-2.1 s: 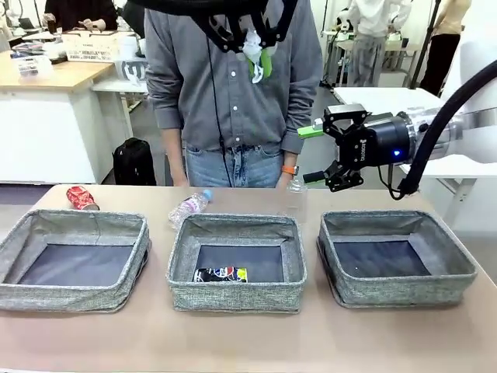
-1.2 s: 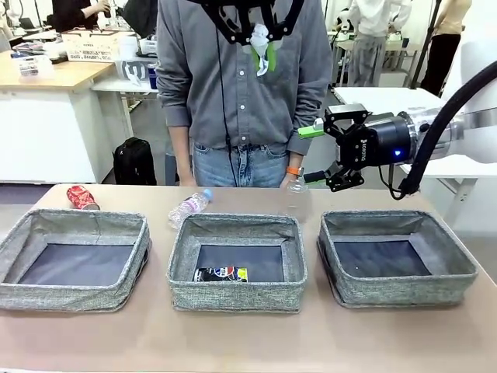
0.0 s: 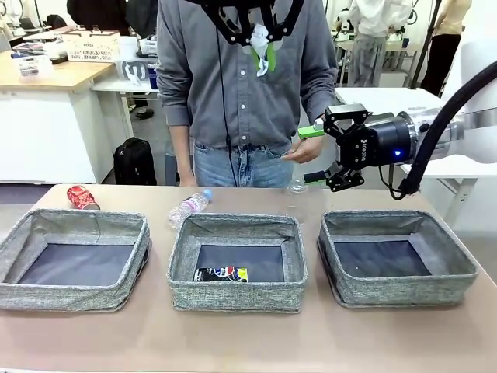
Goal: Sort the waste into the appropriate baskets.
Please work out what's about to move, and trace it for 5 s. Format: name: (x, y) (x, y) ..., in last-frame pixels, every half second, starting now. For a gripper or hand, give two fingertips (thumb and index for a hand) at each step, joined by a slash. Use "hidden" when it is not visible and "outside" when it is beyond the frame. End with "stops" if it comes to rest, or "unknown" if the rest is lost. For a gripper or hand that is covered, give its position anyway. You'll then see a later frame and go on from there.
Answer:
crumpled white tissue: (260, 47) (260, 47) (267, 64) (304, 149) (353, 204) (373, 207) (381, 209) (367, 263) (362, 274) stops
hand on the right: (288, 152)/(281, 159) (339, 180)/(365, 197) (338, 183)/(366, 200) (339, 182)/(368, 201) (339, 182)/(368, 201) (339, 181)/(367, 201) (337, 180)/(365, 200) (335, 180)/(363, 198) (334, 176)/(358, 194) (317, 171)/(324, 179) (290, 178)/(294, 185)
robot's left gripper: (270, 69)/(262, 70) (270, 69)/(262, 70) (277, 90)/(269, 91) (318, 165)/(311, 165) (365, 211)/(358, 210) (392, 220)/(386, 218) (405, 216)/(376, 210) (409, 216)/(375, 210) (415, 211)/(369, 203) (379, 146)/(333, 147) (254, 77)/(214, 102)
robot's right gripper: (301, 178)/(297, 135) (301, 178)/(297, 135) (339, 173)/(336, 130) (473, 172)/(475, 128) outside outside outside outside outside (474, 167)/(471, 126) (349, 134)/(343, 93)

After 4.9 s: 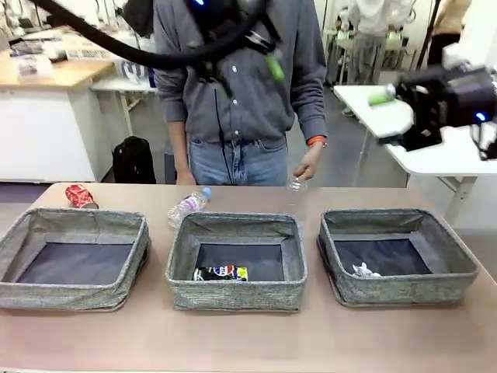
hand on the left: (194, 190)/(189, 201) (184, 190)/(179, 202) (179, 190)/(174, 202) (185, 182)/(183, 192) (191, 174)/(192, 182) (196, 166)/(200, 173) (168, 170)/(159, 177) (140, 174)/(118, 182) (129, 176)/(101, 185) stops
hand on the right: (294, 174)/(298, 180) (271, 192)/(276, 203) (267, 193)/(272, 204) (270, 193)/(275, 205) (273, 194)/(278, 205) stops
robot's left gripper: (273, 80)/(231, 101) (185, 57)/(165, 108) (126, 67)/(124, 129) (138, 60)/(133, 121) (137, 60)/(132, 121) (137, 60)/(132, 121) (137, 60)/(132, 121) (137, 60)/(132, 121) (127, 114)/(104, 154) (52, 135)/(9, 159) (50, 131)/(7, 156)
robot's right gripper: (369, 142)/(362, 103) (314, 126)/(314, 75) (349, 113)/(356, 57) (339, 118)/(345, 63) stops

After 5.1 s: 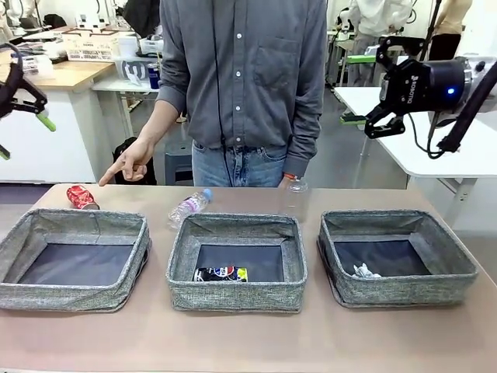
dented red soda can: (82, 200) (82, 200) (82, 200) (82, 200) (82, 200) (82, 200) (82, 200) (80, 199) (77, 195) (60, 174) (8, 194)
hand on the left: (129, 176)/(100, 185) (130, 176)/(102, 185) (130, 177)/(101, 185) (130, 177)/(101, 186) (131, 177)/(102, 186) (132, 178)/(104, 186) (133, 178)/(105, 186) (133, 178)/(105, 186) (134, 176)/(108, 186) (142, 173)/(123, 183) (172, 184)/(164, 187)
hand on the right: (276, 197)/(279, 208) (276, 197)/(279, 208) (276, 197)/(279, 208) (276, 197)/(279, 208) (276, 197)/(279, 208) (276, 197)/(279, 208) (276, 197)/(279, 208) (276, 197)/(279, 208) (274, 196)/(277, 208) (270, 196)/(273, 207) (262, 194)/(266, 205)
robot's left gripper: (50, 133)/(7, 157) (80, 177)/(42, 189) (79, 184)/(42, 194) (85, 182)/(50, 192) (92, 189)/(60, 198) (92, 195)/(61, 205) (83, 203)/(75, 205) (79, 204)/(79, 204) (87, 200)/(71, 206) (74, 173)/(57, 179) (37, 194)/(22, 199)

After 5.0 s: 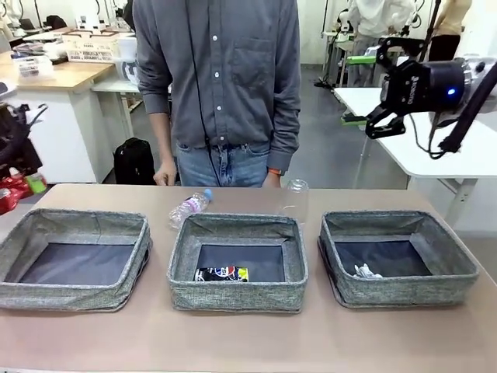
dented red soda can: (8, 194) (40, 186) (126, 150) (182, 119) (191, 99) (234, 97) (245, 90) stops
hand on the left: (172, 184)/(164, 187) (171, 190)/(165, 200) (171, 191)/(166, 201) (177, 191)/(172, 202) (190, 190)/(185, 202) (195, 191)/(190, 203) (196, 191)/(192, 203) (197, 191)/(192, 203) (197, 191)/(193, 203) (201, 189)/(196, 201) (223, 177)/(213, 192)
hand on the right: (262, 194)/(266, 205) (260, 191)/(264, 203) (262, 193)/(265, 204) (266, 194)/(270, 206) (275, 195)/(278, 207) stops
robot's left gripper: (37, 194)/(22, 199) (68, 184)/(53, 190) (193, 157)/(173, 165) (216, 84)/(192, 92) (222, 103)/(198, 111) (259, 99)/(230, 106) (263, 96)/(234, 100) stops

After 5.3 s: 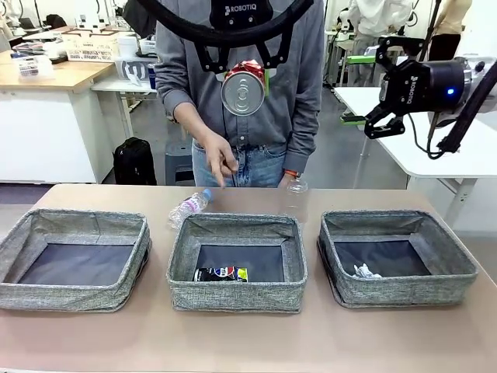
dented red soda can: (244, 88) (244, 88) (245, 90) (243, 117) (236, 181) (240, 219) (243, 238) (241, 249) (244, 253) stops
hand on the left: (235, 169)/(223, 187) (234, 176)/(218, 204) (234, 176)/(218, 203) (234, 176)/(217, 203) (233, 176)/(217, 203) (233, 176)/(217, 203) (233, 176)/(217, 202) (231, 175)/(217, 200) (224, 169)/(214, 189) (202, 180)/(196, 193) (182, 189)/(177, 201)
hand on the right: (277, 194)/(280, 206) (278, 194)/(281, 205) (278, 194)/(281, 205) (278, 194)/(281, 205) (278, 194)/(281, 205) (278, 194)/(281, 205) (278, 194)/(281, 205) (278, 194)/(281, 205) (275, 193)/(278, 205) (267, 191)/(271, 203) (261, 190)/(265, 202)
robot's left gripper: (263, 96)/(235, 99) (263, 96)/(235, 99) (263, 96)/(235, 99) (265, 130)/(239, 131) (250, 186)/(228, 186) (250, 228)/(230, 228) (259, 221)/(229, 221) (262, 219)/(225, 218) (268, 212)/(228, 213) (233, 129)/(197, 152) (139, 79)/(127, 124)

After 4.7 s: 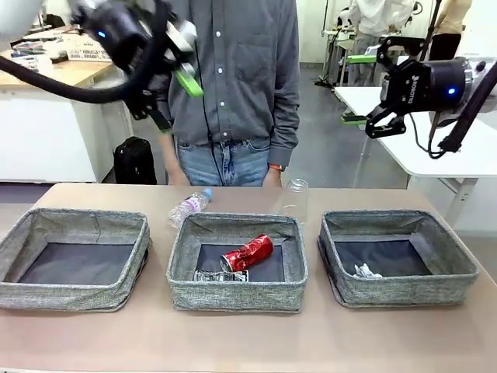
hand on the left: (189, 189)/(184, 200) (177, 190)/(172, 201) (177, 190)/(172, 201) (182, 190)/(176, 202) (192, 191)/(187, 203) stops
hand on the right: (262, 190)/(267, 202) (259, 190)/(264, 201) (260, 190)/(265, 202) (265, 191)/(269, 203) (268, 166)/(264, 173) (269, 159)/(291, 177) stops
robot's left gripper: (190, 96)/(166, 131) (110, 88)/(105, 135) (120, 87)/(113, 133) stops
robot's right gripper: (340, 119)/(345, 63) (340, 119)/(345, 63) (340, 118)/(345, 63) (340, 118)/(345, 63) (340, 118)/(345, 63) (340, 118)/(345, 63) (340, 118)/(345, 63) (348, 122)/(349, 86) (352, 125)/(374, 124) (354, 138)/(378, 146) (343, 155)/(342, 171)

